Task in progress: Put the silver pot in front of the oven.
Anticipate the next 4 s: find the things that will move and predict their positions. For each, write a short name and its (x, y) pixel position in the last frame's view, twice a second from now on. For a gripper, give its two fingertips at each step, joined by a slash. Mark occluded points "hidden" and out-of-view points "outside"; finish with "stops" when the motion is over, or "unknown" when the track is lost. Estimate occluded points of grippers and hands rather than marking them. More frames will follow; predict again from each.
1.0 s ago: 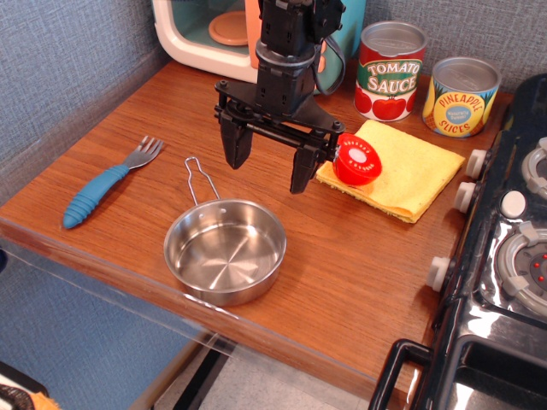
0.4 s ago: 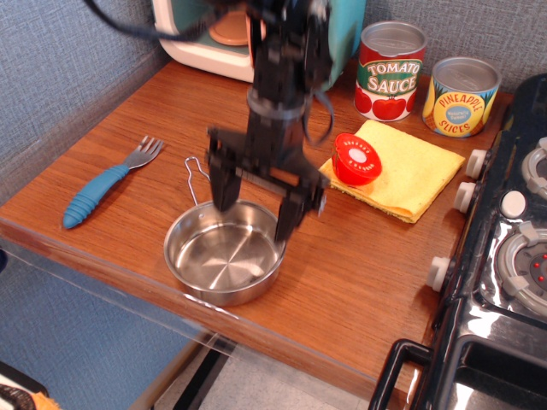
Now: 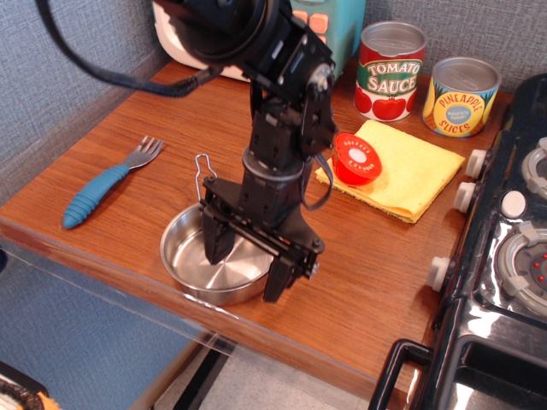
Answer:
silver pot: (221, 251) (220, 251) (214, 249) (253, 188) (260, 120) (249, 124) (238, 127) (233, 131) (233, 131)
black robot gripper: (213, 264)/(270, 302) (228, 285)/(265, 312) (242, 290)/(254, 300) (295, 215)/(311, 224) (302, 139)/(318, 142) (287, 138)/(302, 142) (273, 137)/(287, 142) (253, 135)/(298, 143) (239, 127)/(299, 140)

